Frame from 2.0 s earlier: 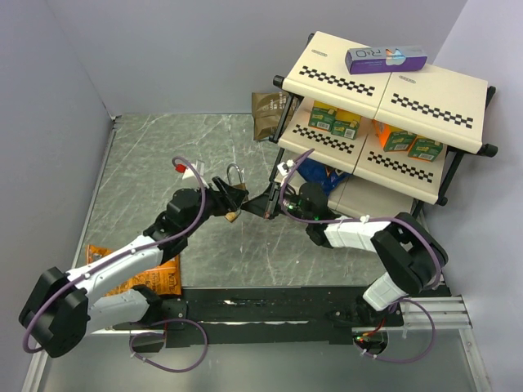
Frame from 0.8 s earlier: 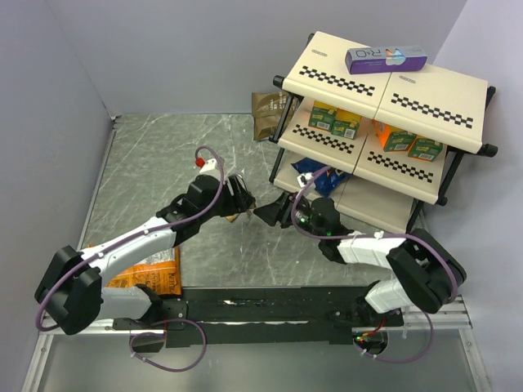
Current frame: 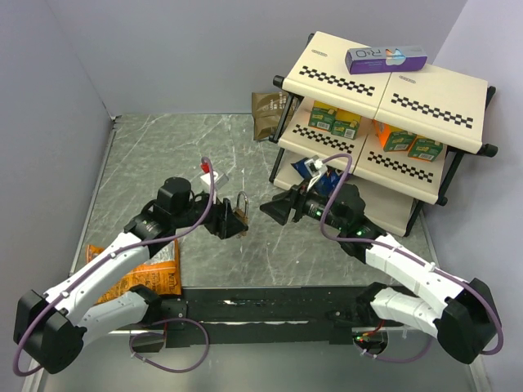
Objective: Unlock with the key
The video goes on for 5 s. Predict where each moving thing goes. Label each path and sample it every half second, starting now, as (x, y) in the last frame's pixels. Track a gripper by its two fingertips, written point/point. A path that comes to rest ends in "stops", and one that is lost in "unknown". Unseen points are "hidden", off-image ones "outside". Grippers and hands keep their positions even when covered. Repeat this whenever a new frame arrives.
large brass padlock: (242, 214) (248, 229) (249, 235) (249, 238) (250, 238) (248, 233) (246, 223) (244, 215) (242, 215) hidden hidden
small silver key on ring: (242, 235) (244, 252) (244, 260) (245, 263) (245, 262) (245, 257) (245, 250) hidden hidden hidden hidden
robot's left gripper: (236, 216)/(247, 226) (244, 231)/(249, 244) (248, 239)/(249, 252) (250, 240)/(249, 253) (250, 240)/(249, 253) (249, 235)/(250, 249) (243, 225)/(250, 238) (238, 218)/(250, 230) (233, 218)/(248, 229) stops
robot's right gripper: (260, 206)/(272, 198) (254, 217)/(262, 199) (253, 231)/(250, 206) (253, 237)/(249, 217) (252, 229)/(251, 219) (251, 217)/(251, 216) (250, 208)/(250, 207) (247, 201)/(248, 201) (242, 200)/(243, 200) (242, 200)/(243, 200) (238, 197)/(251, 199)

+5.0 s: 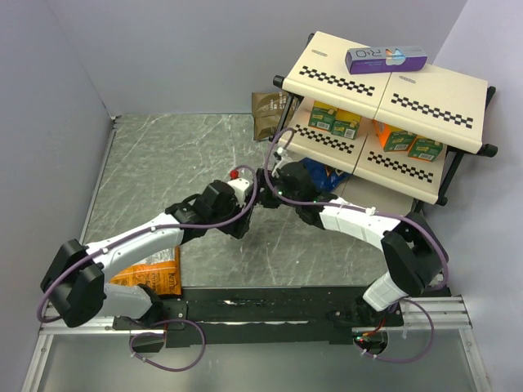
large brass padlock: hidden hidden hidden (205, 198) (205, 198) (203, 199) (201, 200) (201, 204) (202, 207) (204, 216) (196, 238)
small silver key on ring: hidden hidden hidden hidden hidden hidden hidden hidden hidden (213, 237) (202, 254)
robot's left gripper: (230, 218)/(247, 227) (203, 212)/(221, 217) (199, 208)/(217, 209) (200, 202)/(217, 201) (200, 202)/(216, 200) (200, 201)/(217, 199) (198, 200)/(214, 198) (193, 205)/(209, 201) (194, 209)/(210, 204) (196, 210)/(212, 206) (192, 189)/(192, 189)
robot's right gripper: (238, 197)/(251, 199) (261, 192)/(276, 193) (244, 229)/(260, 222) (212, 226)/(225, 219) (202, 212)/(213, 207) (204, 211)/(209, 209) (203, 210)/(206, 209) (198, 216)/(201, 216) (200, 220)/(203, 220) (203, 223)/(207, 222) (218, 240)/(218, 240)

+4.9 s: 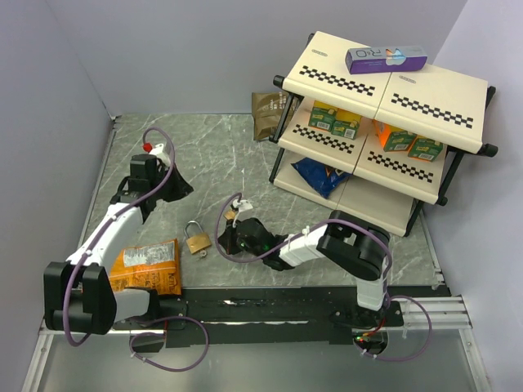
large brass padlock: (196, 238) (196, 238) (196, 238) hidden hidden hidden (234, 229) (238, 229) (247, 245) (248, 243) (249, 241)
small silver key on ring: (202, 254) (200, 255) (201, 255) hidden hidden hidden hidden hidden (262, 256) (263, 254) hidden
robot's left gripper: (191, 189)/(192, 189) (180, 194)/(202, 188) (162, 194)/(185, 184) (160, 193)/(184, 182) (168, 191)/(190, 181) (198, 205)/(218, 199) (216, 220)/(235, 216) (217, 221)/(235, 218) (220, 221)/(235, 219) (218, 220)/(233, 220) (230, 239)/(240, 239)
robot's right gripper: (218, 240)/(218, 240) (218, 240)/(221, 239) (184, 242)/(203, 228) (190, 250)/(210, 235) (194, 247)/(210, 236) (230, 245)/(245, 233) (232, 241)/(247, 227) (232, 238)/(247, 224) (236, 224)/(236, 224) (248, 237)/(259, 229) (254, 255)/(264, 246)

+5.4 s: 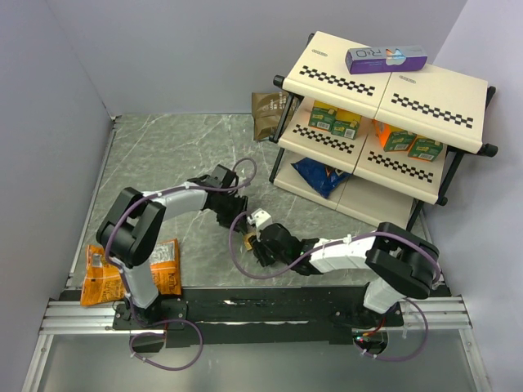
large brass padlock: (250, 238) (251, 235) hidden hidden (253, 237) (256, 240) (261, 240) (263, 244) (264, 247) (261, 243) (258, 234)
small silver key on ring: hidden hidden hidden hidden hidden hidden hidden (269, 263) (267, 264) (265, 261) (260, 256)
robot's left gripper: (239, 230)/(247, 231) (227, 207)/(248, 207) (219, 198)/(241, 197) (216, 200)/(237, 194) (225, 226)/(242, 218) (242, 233)/(252, 226) (252, 236)/(257, 232) (257, 237)/(260, 236) (261, 235)/(262, 234) (260, 228)/(261, 228) (255, 224)/(257, 224)
robot's right gripper: (254, 254)/(261, 248) (251, 254)/(272, 244) (244, 249)/(265, 240) (244, 247)/(262, 240) (249, 249)/(268, 242) (253, 249)/(271, 245) (260, 248)/(277, 245) (262, 247)/(278, 245) (266, 246)/(266, 246) (264, 239)/(277, 237) (264, 238)/(279, 231)

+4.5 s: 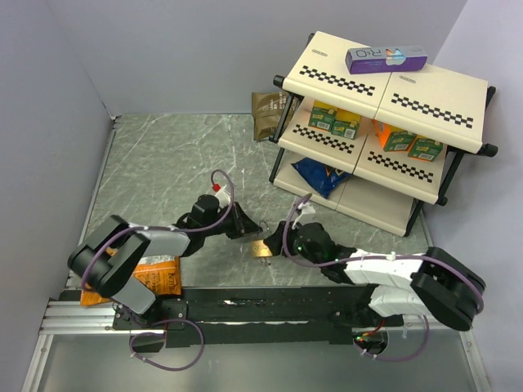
large brass padlock: (261, 243) (258, 234) (250, 220) (241, 215) (239, 214) (238, 212) (238, 212) (238, 212) (239, 212) (213, 207) (182, 202)
small silver key on ring: (265, 261) (260, 256) (251, 241) hidden hidden hidden hidden hidden (244, 248) hidden hidden
robot's left gripper: (260, 229)/(262, 229) (256, 224)/(257, 224) (250, 209)/(252, 209) (239, 205)/(241, 205) (238, 204)/(240, 204) (237, 203)/(239, 203) (235, 199)/(237, 199) (241, 207)/(242, 207) (239, 196)/(240, 196) (229, 200)/(230, 199) (184, 187)/(186, 187)
robot's right gripper: (264, 241)/(275, 239) (264, 237)/(279, 230) (253, 254)/(267, 243) (234, 239)/(251, 232) (238, 236)/(249, 233) (240, 230)/(241, 230) (240, 232)/(240, 232) (248, 247)/(248, 247) (253, 256)/(253, 256) (260, 260)/(260, 260) (258, 257)/(258, 257)

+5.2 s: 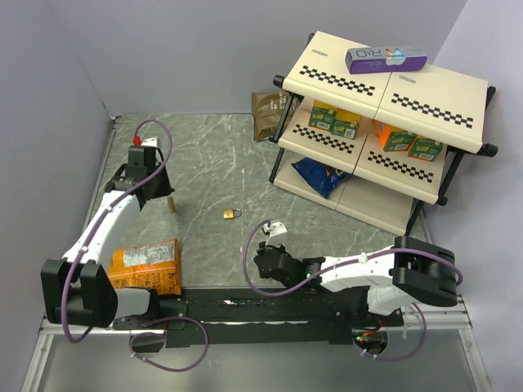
large brass padlock: (171, 200) (158, 202) (166, 199) (150, 197) (134, 194) (136, 193) (147, 199) (148, 201) (148, 201) hidden (142, 202)
robot's left gripper: (167, 189)/(169, 188) (154, 184)/(156, 184) (161, 183)/(163, 183) (122, 172)/(124, 171) (120, 178)/(122, 177) (144, 178)/(145, 178) (151, 181)/(152, 181) (164, 191)/(165, 191) (160, 185)/(185, 188) (185, 165)/(213, 169) (247, 207)/(253, 222)
robot's right gripper: (257, 258)/(257, 258) (258, 260)/(258, 260) (259, 260)/(259, 260) (259, 260)/(259, 260) (262, 260)/(262, 260) (262, 260)/(262, 260) (262, 261)/(262, 261) (262, 261)/(262, 261) (261, 259)/(261, 259) (269, 248)/(269, 248) (259, 251)/(259, 251)

